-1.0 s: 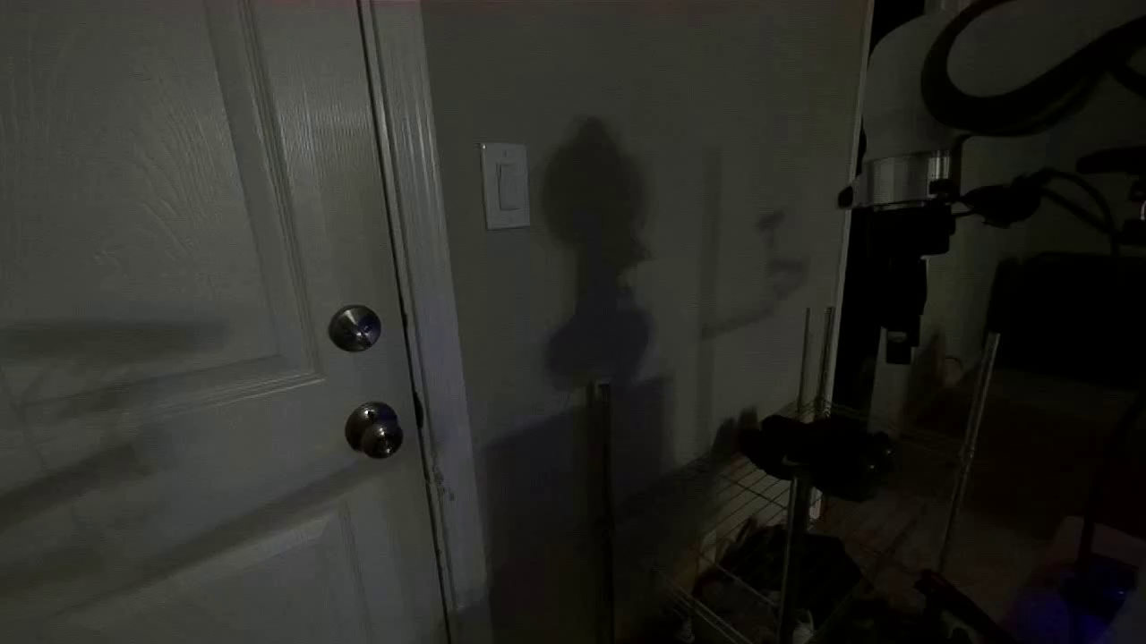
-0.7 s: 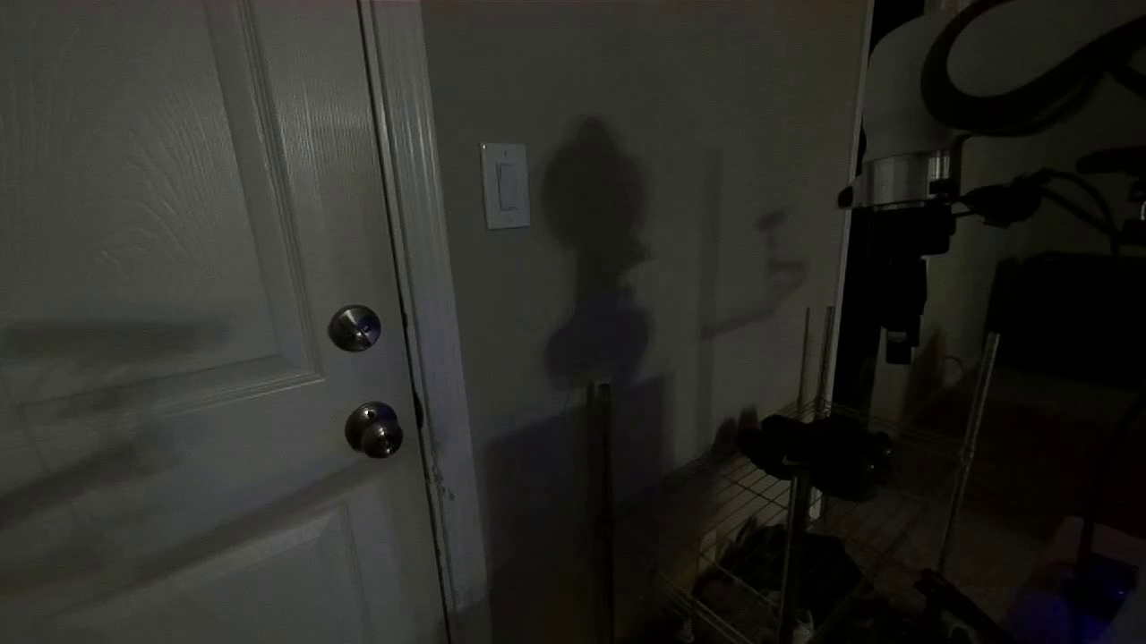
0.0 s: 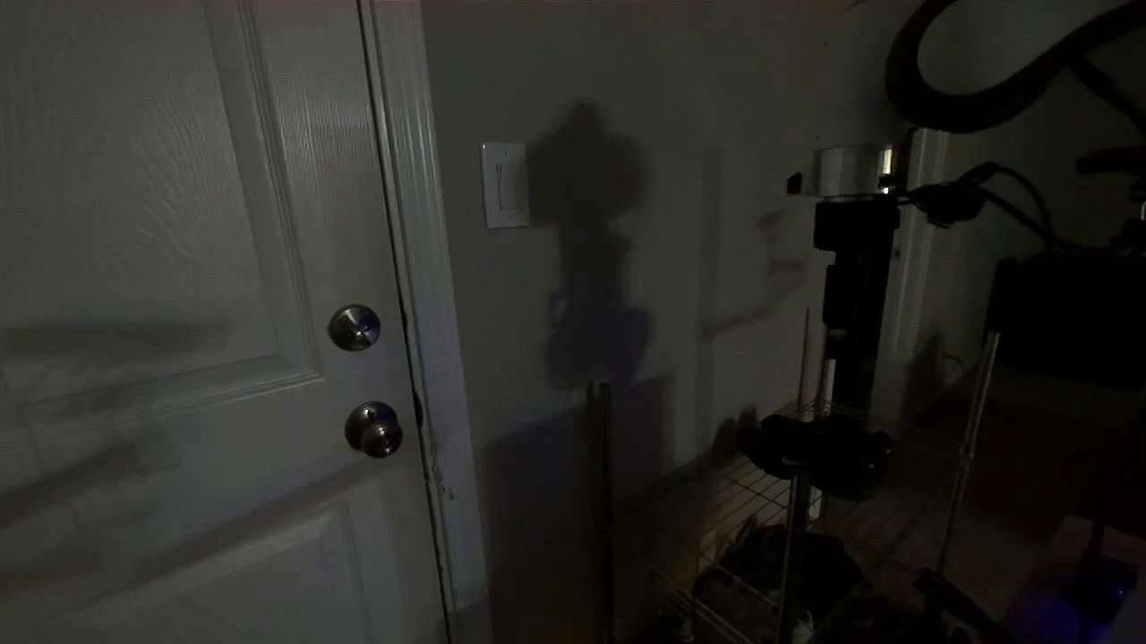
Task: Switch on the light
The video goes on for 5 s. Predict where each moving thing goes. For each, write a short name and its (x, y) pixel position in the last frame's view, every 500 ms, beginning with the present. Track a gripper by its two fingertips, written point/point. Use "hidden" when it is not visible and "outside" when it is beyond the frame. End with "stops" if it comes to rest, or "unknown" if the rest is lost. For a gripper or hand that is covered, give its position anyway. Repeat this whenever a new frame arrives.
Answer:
gripper: (852, 337)/(842, 359) (743, 308)/(723, 333) (654, 263)/(615, 280) (642, 247)/(597, 261) (642, 248)/(597, 262) (626, 236)/(583, 254) (586, 207)/(563, 215) (550, 193)/(549, 193) (528, 176)/(527, 176) (516, 181)/(516, 181) (510, 181)/(509, 181)

